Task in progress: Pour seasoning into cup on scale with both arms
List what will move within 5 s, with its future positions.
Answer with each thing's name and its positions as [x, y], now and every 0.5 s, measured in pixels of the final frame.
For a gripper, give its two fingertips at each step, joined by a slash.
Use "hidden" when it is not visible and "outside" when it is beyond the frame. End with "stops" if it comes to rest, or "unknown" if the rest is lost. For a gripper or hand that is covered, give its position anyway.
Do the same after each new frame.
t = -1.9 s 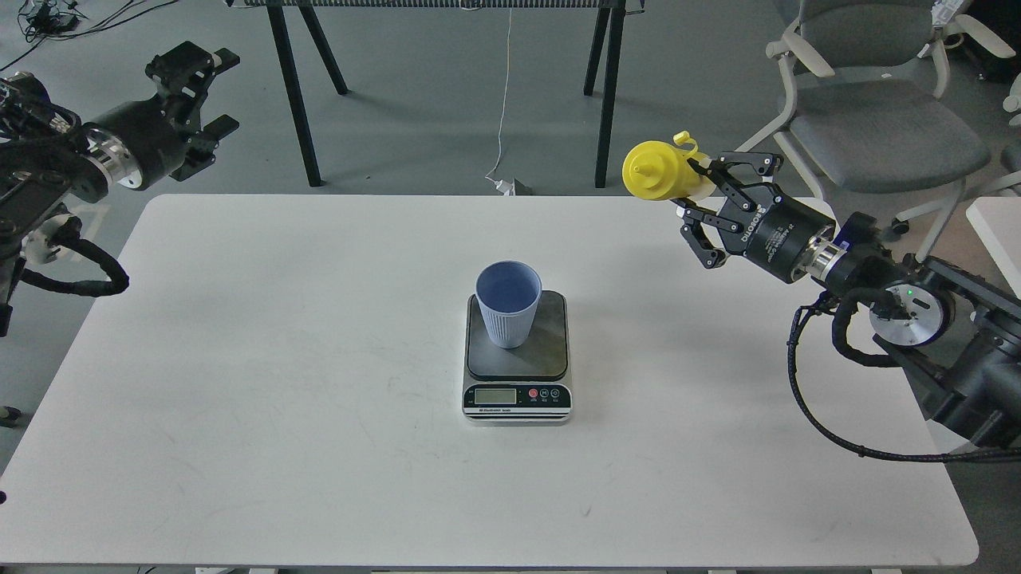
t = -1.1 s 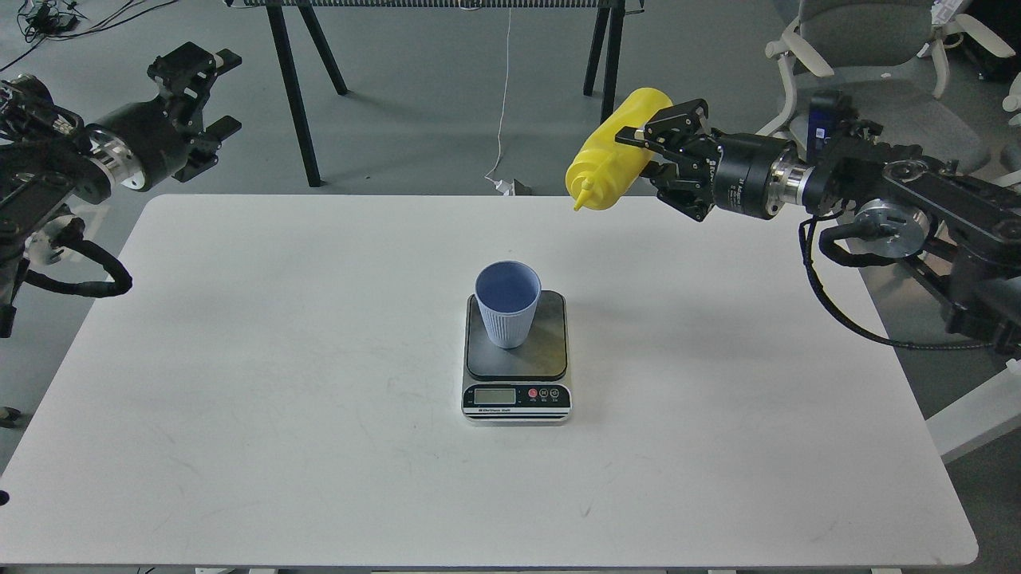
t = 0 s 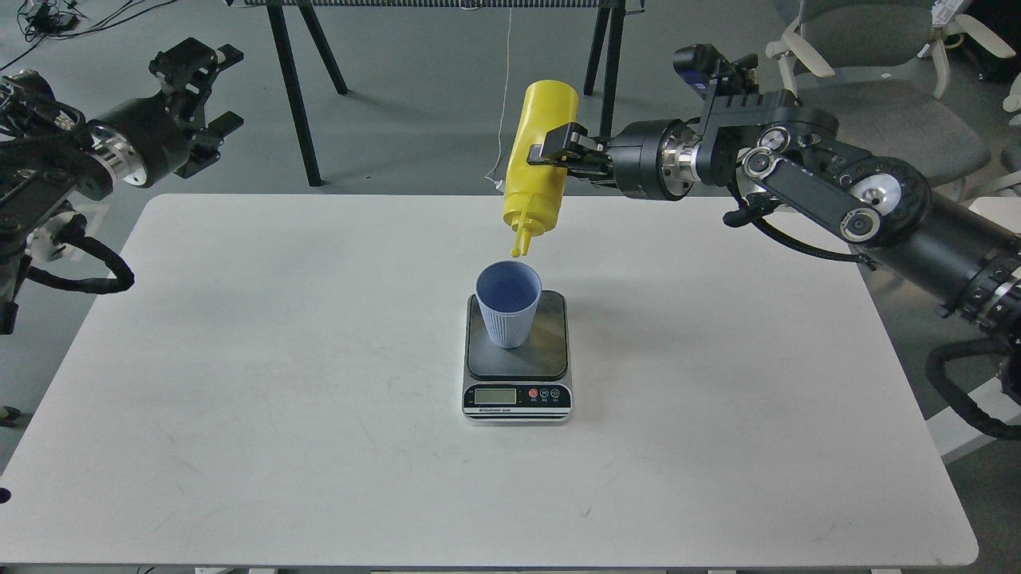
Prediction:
yellow squeeze bottle: [539, 158] [518, 158] [505, 159] [490, 157] [465, 148] [468, 165] [469, 173] [467, 153] [494, 108] [653, 28] [713, 64]
robot's left gripper: [239, 56]/[238, 116] [240, 59]/[240, 118] [241, 61]/[240, 120] [241, 62]/[240, 121] [240, 62]/[238, 121] [239, 63]/[238, 122] [239, 66]/[238, 125] [238, 69]/[237, 127] [240, 69]/[238, 127] [244, 71]/[242, 129] [253, 75]/[250, 132]
robot's right gripper: [534, 152]/[554, 164] [508, 157]/[531, 161] [495, 166]/[519, 164] [483, 167]/[507, 160] [454, 157]/[478, 146] [461, 176]/[484, 162] [465, 185]/[488, 172] [468, 172]/[491, 160] [467, 108]/[493, 107] outside [770, 11]/[755, 47]

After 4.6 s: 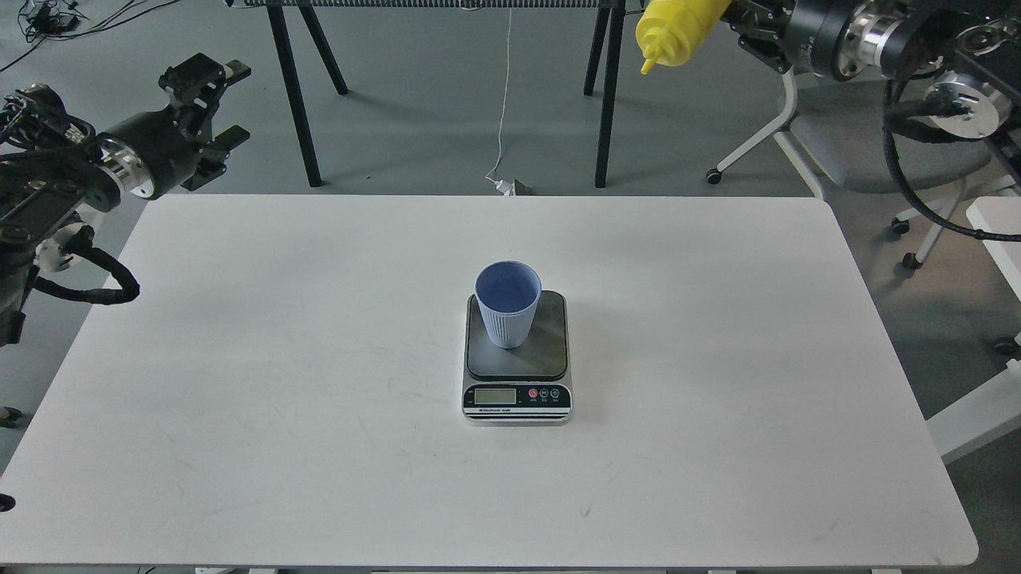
yellow squeeze bottle: [689, 10] [719, 80] [749, 150] [748, 221] [725, 267] [708, 286] [708, 307] [705, 313] [700, 310] [704, 314] [707, 320]
robot's left gripper: [247, 72]/[245, 130] [253, 75]/[250, 133] [256, 77]/[253, 134] [272, 73]/[268, 131] [273, 77]/[270, 134] [273, 79]/[270, 136] [275, 82]/[269, 138] [271, 81]/[265, 137] [274, 82]/[268, 138] [279, 89]/[271, 144] [281, 93]/[273, 147]
robot's right gripper: outside/[716, 2] [781, 18]/[762, 53] [839, 130]/[809, 152] [764, 220]/[736, 234] [739, 263]/[712, 274] [725, 287]/[698, 297] [723, 311]/[695, 321] [723, 313]/[688, 326] [727, 310]/[683, 326] [730, 321]/[680, 340] [743, 332]/[689, 352]

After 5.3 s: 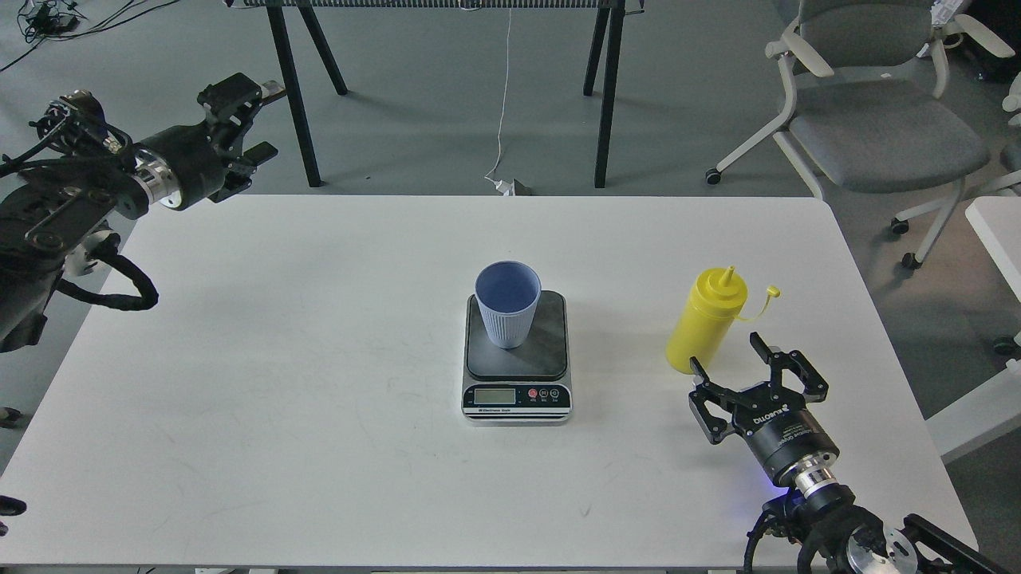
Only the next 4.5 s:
robot's left gripper: [282, 92]/[273, 146] [283, 88]/[275, 142] [302, 68]/[295, 124] [321, 9]/[314, 70] outside/[309, 37] outside/[313, 53] outside/[295, 34] [242, 18]/[267, 84] [215, 53]/[241, 116] [197, 47]/[224, 111]
robot's right gripper: [753, 335]/[698, 357] [818, 323]/[760, 348] [945, 262]/[876, 301] [1019, 84]/[934, 143] [898, 30]/[829, 88] [782, 43]/[724, 100] [760, 57]/[704, 113] [767, 56]/[710, 112] [823, 45]/[762, 102] [927, 63]/[860, 121]

